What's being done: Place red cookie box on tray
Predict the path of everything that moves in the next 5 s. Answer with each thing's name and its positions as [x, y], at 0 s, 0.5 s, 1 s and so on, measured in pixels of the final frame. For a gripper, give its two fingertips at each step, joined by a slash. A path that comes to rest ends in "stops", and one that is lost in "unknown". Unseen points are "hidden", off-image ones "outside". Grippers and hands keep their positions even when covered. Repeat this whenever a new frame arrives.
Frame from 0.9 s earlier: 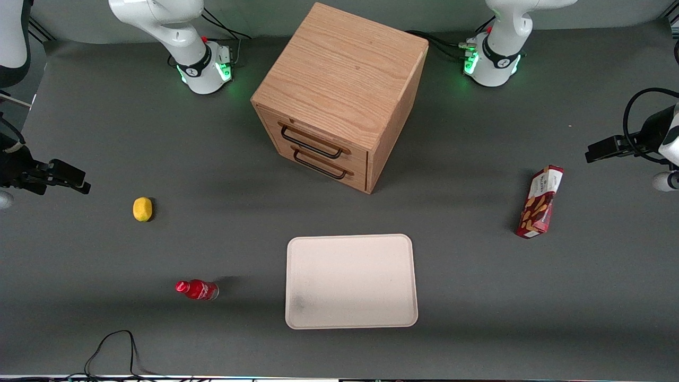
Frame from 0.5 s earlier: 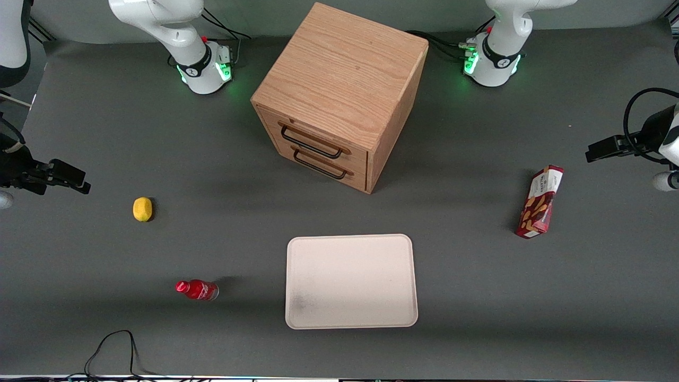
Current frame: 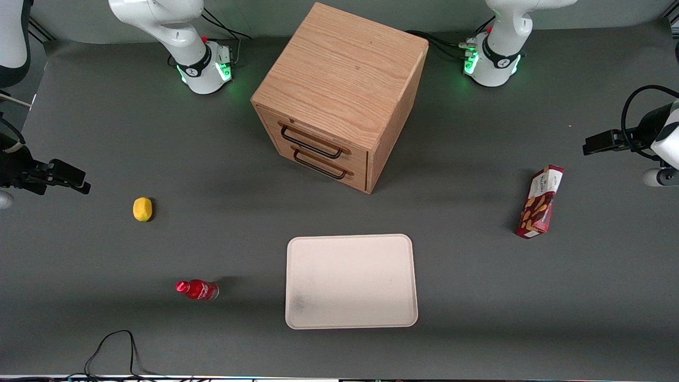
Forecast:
red cookie box: [540, 202] [540, 202] [540, 202] [540, 202] [540, 202] [540, 202] [540, 202] [540, 202] [542, 201] [546, 201] [560, 196]
gripper: [586, 150]/[630, 147] [598, 150]/[642, 156] [609, 149]/[651, 159] [599, 143]/[637, 154] [583, 168]/[620, 180] [558, 189]/[590, 201] [545, 198]/[574, 211] [535, 206]/[561, 219] [537, 210]/[554, 217] [543, 212]/[546, 214] [554, 206]/[557, 208]

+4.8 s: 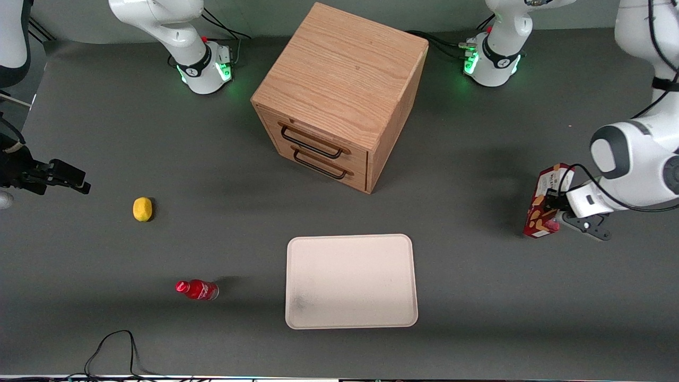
red cookie box: [548, 201] [584, 186] [577, 189] [490, 229] [428, 267] [406, 272] [400, 273] stops
gripper: [546, 209]/[548, 210] [587, 194]/[591, 196] [588, 193]/[593, 195] [481, 244]/[485, 244] [428, 280]/[432, 279] [404, 279]/[407, 279] [401, 282]/[405, 282] [400, 285]/[405, 285] [389, 285]/[417, 285] [399, 278]/[431, 278] [459, 241]/[496, 244]

